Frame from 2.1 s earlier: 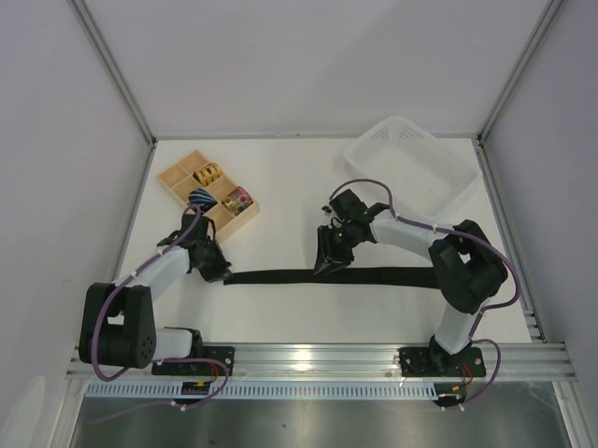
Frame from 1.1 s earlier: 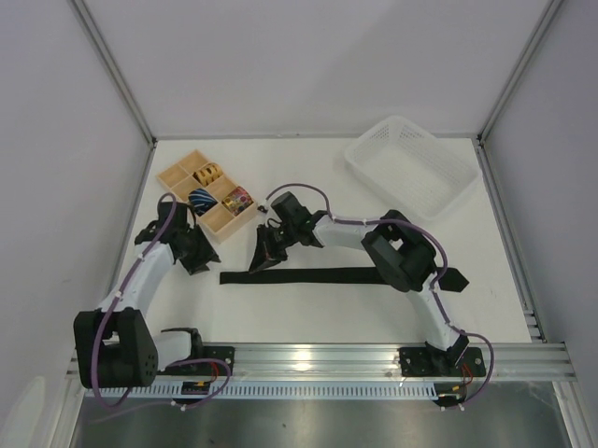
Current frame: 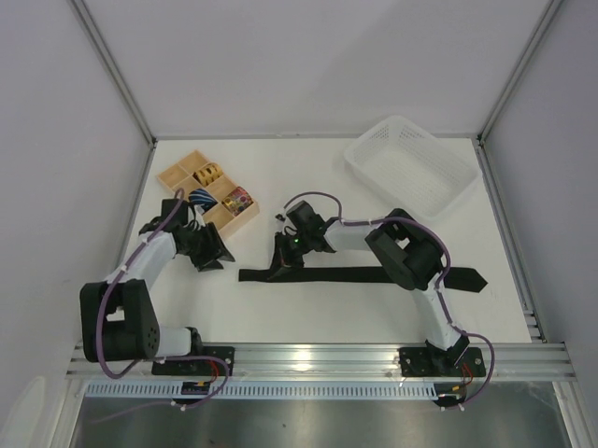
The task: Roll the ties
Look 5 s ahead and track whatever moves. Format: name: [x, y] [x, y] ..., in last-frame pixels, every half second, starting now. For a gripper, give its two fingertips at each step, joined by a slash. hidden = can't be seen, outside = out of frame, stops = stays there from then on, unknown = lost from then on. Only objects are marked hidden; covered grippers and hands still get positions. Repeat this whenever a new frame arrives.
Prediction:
black tie: [369, 274] [373, 274] [373, 274] [374, 273] [376, 272] [378, 272] [380, 272] [382, 271] [383, 271] stops
robot's left gripper: [222, 266]/[233, 259] [236, 271]/[246, 264] [244, 276]/[253, 271] [246, 271]/[246, 271] [266, 263]/[266, 263] [274, 264]/[275, 264] [277, 263]/[278, 263] [284, 266]/[284, 266] [286, 264]/[286, 264] [290, 267]/[291, 267] [290, 267]/[300, 263]
robot's right gripper: [269, 277]/[269, 277] [274, 276]/[274, 276] [273, 275]/[273, 275] [271, 271]/[271, 271] [270, 272]/[270, 272] [274, 271]/[274, 271] [280, 271]/[280, 271] [288, 268]/[288, 268] [293, 268]/[293, 268] [296, 267]/[296, 267] [303, 254]/[303, 254]

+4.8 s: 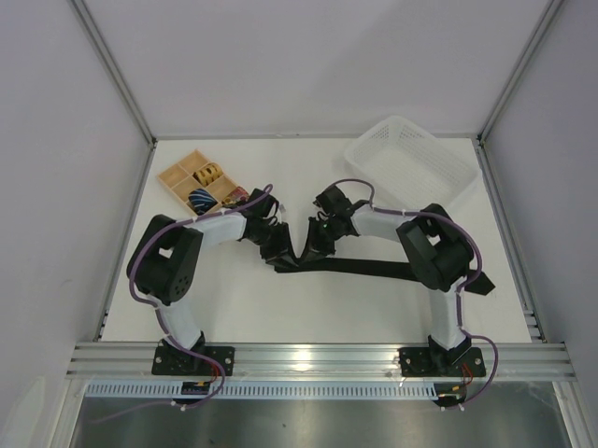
robot's left gripper: [290, 267]/[297, 264] [289, 265]/[302, 261] [289, 266]/[302, 261] [289, 267]/[303, 263] [288, 270]/[303, 265] [285, 259]/[302, 253] [273, 262]/[288, 255] [275, 268]/[287, 262] [282, 269]/[283, 269] stops
robot's right gripper: [302, 261]/[302, 261] [293, 246]/[293, 246] [292, 256]/[292, 256] [291, 257]/[291, 257] [290, 265]/[290, 265] [294, 269]/[294, 269] [296, 269]/[296, 269] [297, 269]/[297, 269] [297, 268]/[297, 268] [295, 254]/[295, 254] [293, 267]/[293, 267]

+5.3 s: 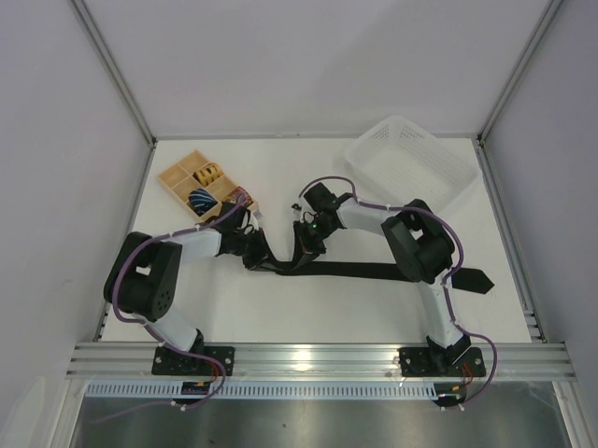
robot's left gripper: [280, 269]/[280, 268] [284, 266]/[284, 266] [292, 258]/[292, 258] [295, 262]/[295, 261] [296, 264]/[299, 263] [295, 265]/[307, 260] [294, 266]/[309, 261] [295, 267]/[309, 261] [295, 267]/[310, 262] [295, 268]/[311, 262] [287, 262]/[305, 256]
robot's right gripper: [294, 268]/[294, 268] [295, 267]/[295, 267] [294, 265]/[294, 265] [296, 261]/[296, 261] [306, 258]/[306, 258] [301, 243]/[301, 243] [295, 257]/[295, 257] [297, 261]/[297, 261] [294, 257]/[294, 257] [301, 268]/[301, 268] [303, 272]/[303, 272]

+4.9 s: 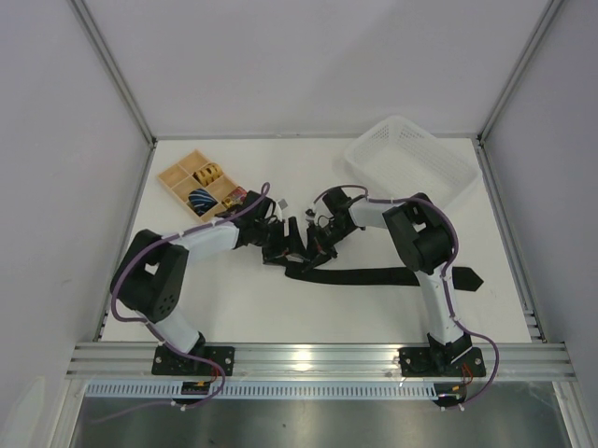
black tie: [384, 276] [384, 276] [384, 276] [383, 276] [382, 272] [383, 265] [383, 264] [383, 265] [383, 265] stops
robot's left gripper: [289, 264]/[308, 258] [282, 272]/[299, 264] [291, 273]/[296, 270] [291, 267]/[291, 267] [291, 265]/[291, 265] [295, 265]/[295, 265] [294, 268]/[294, 268] [292, 268]/[292, 268] [293, 265]/[293, 265] [300, 259]/[300, 259] [311, 261]/[311, 261]
robot's right gripper: [303, 271]/[303, 271] [304, 271]/[304, 271] [304, 272]/[304, 272] [303, 267]/[303, 267] [311, 273]/[311, 273] [319, 269]/[319, 269] [319, 271]/[319, 271] [310, 259]/[310, 259] [307, 263]/[307, 263] [306, 262]/[306, 262] [311, 264]/[311, 264]

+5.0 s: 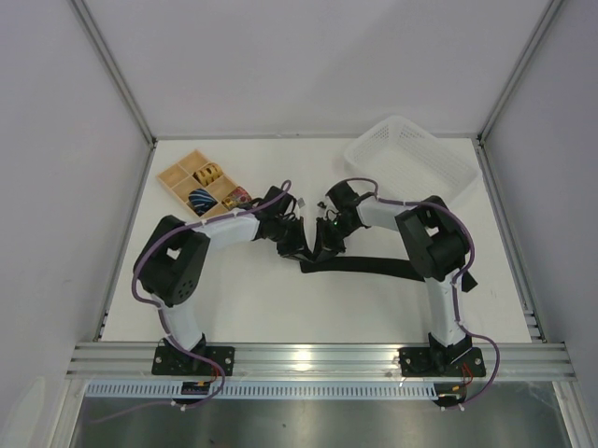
robot's left gripper: [312, 261]/[312, 261] [318, 264]/[318, 264] [325, 262]/[325, 262] [327, 264]/[329, 263] [325, 265]/[339, 263] [325, 266]/[340, 264] [318, 266]/[338, 265] [316, 266]/[334, 269] [305, 239]/[326, 245] [285, 238]/[308, 249] [307, 247]/[322, 271]
robot's right gripper: [311, 264]/[311, 264] [324, 266]/[324, 266] [327, 268]/[327, 268] [336, 260]/[336, 260] [338, 248]/[338, 248] [330, 261]/[330, 261] [334, 265]/[334, 265] [335, 263]/[335, 263] [322, 256]/[322, 256] [319, 261]/[319, 261] [325, 264]/[325, 264]

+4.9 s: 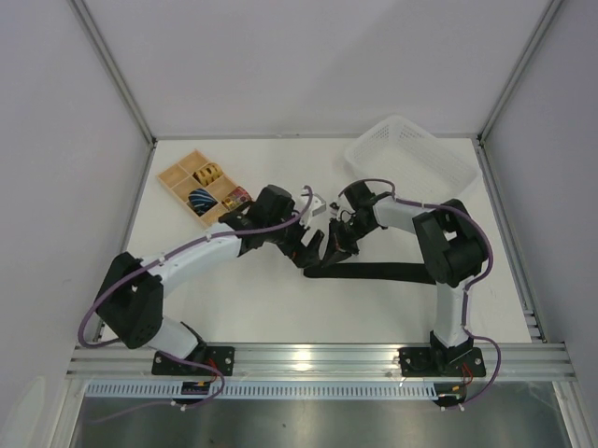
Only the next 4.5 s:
robot's left gripper: [300, 240]/[318, 261] [309, 256]/[319, 282] [311, 256]/[320, 283] [319, 257]/[325, 278] [322, 265]/[325, 277] [318, 256]/[326, 281] [306, 225]/[325, 248] [296, 254]/[318, 254] [290, 267]/[307, 255] [291, 270]/[305, 257]
robot's right gripper: [323, 265]/[323, 265] [327, 265]/[327, 265] [328, 266]/[328, 266] [327, 264]/[327, 264] [328, 264]/[328, 264] [328, 263]/[328, 263] [324, 262]/[324, 262] [318, 253]/[318, 253] [314, 257]/[314, 257] [319, 268]/[319, 268]

